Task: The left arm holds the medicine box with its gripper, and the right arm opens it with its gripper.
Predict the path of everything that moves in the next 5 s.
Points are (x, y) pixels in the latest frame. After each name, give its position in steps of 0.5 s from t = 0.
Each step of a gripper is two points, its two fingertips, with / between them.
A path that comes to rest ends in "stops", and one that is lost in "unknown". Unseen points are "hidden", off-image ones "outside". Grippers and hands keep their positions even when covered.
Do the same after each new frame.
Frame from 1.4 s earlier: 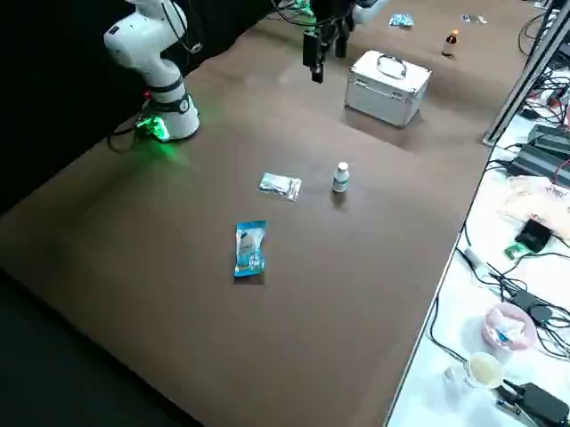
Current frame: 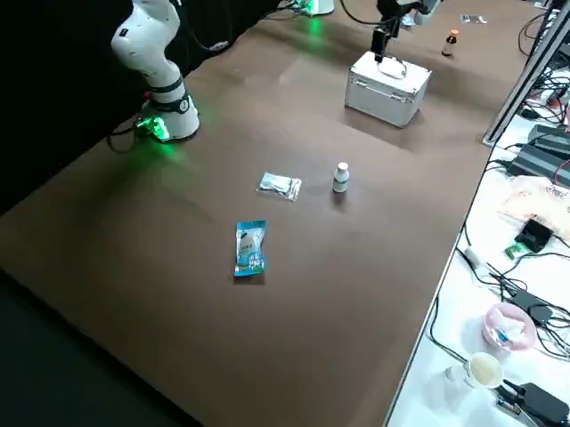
left gripper: (379, 61)/(395, 37) (380, 60)/(401, 45) (381, 59)/(407, 53) (382, 60)/(411, 61) (383, 64)/(406, 65) (386, 63)/(401, 63) (389, 61)/(397, 60) (390, 60)/(395, 58) (390, 61)/(394, 59) (386, 64)/(390, 61) (382, 66)/(386, 63)
right gripper: outside outside outside (393, 57)/(424, 68) (389, 63)/(418, 75) stops

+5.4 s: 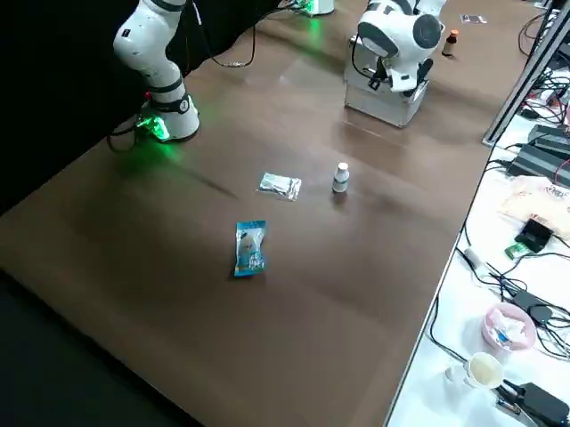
left gripper: (379, 68)/(383, 65) (376, 74)/(381, 70) (374, 79)/(379, 76) (357, 81)/(371, 66) (341, 79)/(360, 57) (326, 75)/(346, 50) (317, 74)/(339, 50) (316, 75)/(338, 53) (317, 74)/(339, 51) (318, 73)/(341, 49) (314, 70)/(336, 47)
right gripper: (390, 66)/(415, 76) (390, 66)/(415, 76) (390, 66)/(415, 76) (393, 56)/(420, 65) outside outside outside outside outside outside outside

